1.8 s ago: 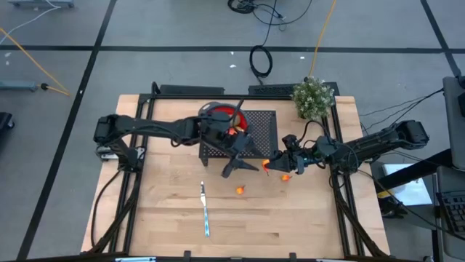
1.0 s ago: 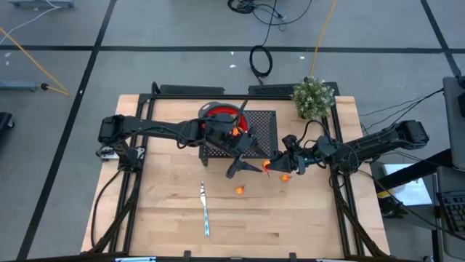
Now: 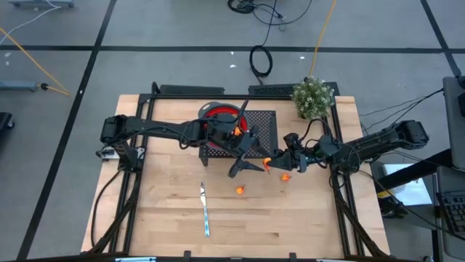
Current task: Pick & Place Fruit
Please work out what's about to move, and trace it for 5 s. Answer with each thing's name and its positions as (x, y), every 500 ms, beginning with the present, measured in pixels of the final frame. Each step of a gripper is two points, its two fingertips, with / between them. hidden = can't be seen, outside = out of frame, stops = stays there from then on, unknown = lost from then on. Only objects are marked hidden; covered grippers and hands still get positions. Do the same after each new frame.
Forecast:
small orange pear-like fruit: (267, 161) (264, 159) (263, 161) (264, 161) (264, 161) (264, 161) (264, 161) (264, 160) (263, 160) (260, 150) (246, 130)
robot's left gripper: (270, 157)/(264, 170) (269, 157)/(263, 169) (269, 158)/(262, 171) (268, 161)/(263, 169) (267, 161)/(263, 169) (268, 158)/(263, 168) (267, 158)/(263, 168) (266, 159)/(263, 165) (266, 159)/(263, 165) (263, 149)/(261, 155) (248, 124)/(247, 130)

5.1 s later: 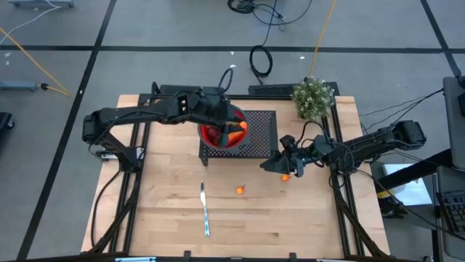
small orange pear-like fruit: (243, 125) (231, 127) (222, 131) (220, 132) (220, 132) (220, 131) (216, 132) (213, 138) stops
robot's left gripper: (244, 123)/(244, 129) (232, 125)/(233, 130) (222, 129)/(224, 134) (221, 130)/(223, 135) (220, 131)/(222, 135) (220, 131)/(222, 135) (215, 130)/(218, 134) (213, 132)/(216, 135) (212, 131)/(216, 135) (209, 125)/(216, 132) (205, 116)/(211, 126)
robot's right gripper: (263, 168)/(259, 165) (269, 161)/(269, 160) (276, 144)/(276, 144) (286, 140)/(286, 140) (289, 145)/(289, 145) (296, 137)/(296, 137) (296, 138)/(296, 138) (296, 139)/(296, 139) (296, 139)/(296, 139) (296, 139)/(296, 139) (294, 154)/(294, 154)

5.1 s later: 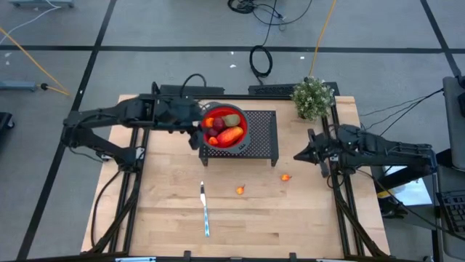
robot's left gripper: (206, 118)/(211, 127) (205, 122)/(210, 132) (195, 125)/(200, 135) (186, 130)/(188, 140) (176, 133)/(177, 144) (179, 140)/(179, 150) stops
robot's right gripper: (294, 157)/(294, 157) (291, 167)/(291, 167) (293, 167)/(293, 167) (292, 170)/(292, 170) (294, 170)/(294, 170) (295, 175)/(295, 175) (294, 178)/(294, 178) (295, 180)/(295, 175) (290, 185)/(291, 176) (285, 182)/(286, 173) (283, 180)/(285, 171)

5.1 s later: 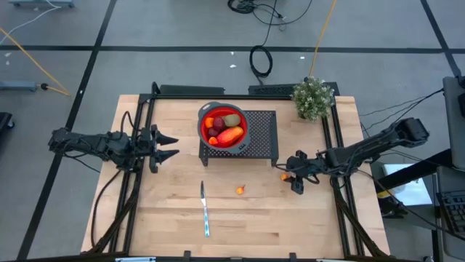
small orange pear-like fruit: (286, 178) (285, 178) (285, 178) (280, 179) (275, 181) (273, 171) (272, 159) (272, 141) (260, 127) (239, 126) (232, 129)
robot's right gripper: (283, 180)/(285, 171) (282, 181)/(283, 173) (282, 180)/(283, 174) (278, 188)/(278, 183) (273, 192)/(270, 188) (271, 171)/(268, 165) (268, 161)/(267, 154) (268, 150)/(267, 143) (261, 126)/(260, 121) (235, 126)/(237, 121) (227, 135)/(228, 130)

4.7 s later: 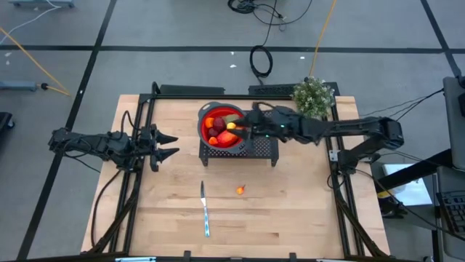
small orange pear-like fruit: (231, 127) (233, 130) (233, 133) (232, 135) (233, 140) stops
robot's left gripper: (179, 140)/(180, 149) (179, 140)/(180, 149) (179, 140)/(180, 149) (179, 139)/(180, 149) (179, 138)/(180, 148) (179, 138)/(180, 148) (179, 138)/(180, 148) (178, 137)/(179, 146) (178, 133)/(178, 142) (188, 134)/(188, 144) (194, 155)/(194, 167)
robot's right gripper: (228, 128)/(230, 123) (229, 135)/(229, 130) (230, 137)/(230, 131) (230, 138)/(230, 132) (230, 137)/(230, 130) (234, 132)/(234, 128) (254, 133)/(254, 133) (274, 135)/(274, 135) (287, 140)/(287, 140) (292, 143)/(292, 143) (296, 139)/(296, 139)

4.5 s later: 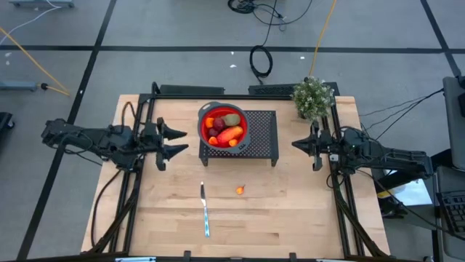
robot's left gripper: (188, 134)/(188, 144) (194, 155)/(194, 167) (208, 183)/(210, 196) (224, 205)/(229, 216) (228, 211)/(235, 220) (233, 203)/(239, 213) (236, 190)/(243, 199) (239, 187)/(246, 195) (239, 184)/(246, 192) (241, 188)/(248, 196) (241, 188)/(248, 196)

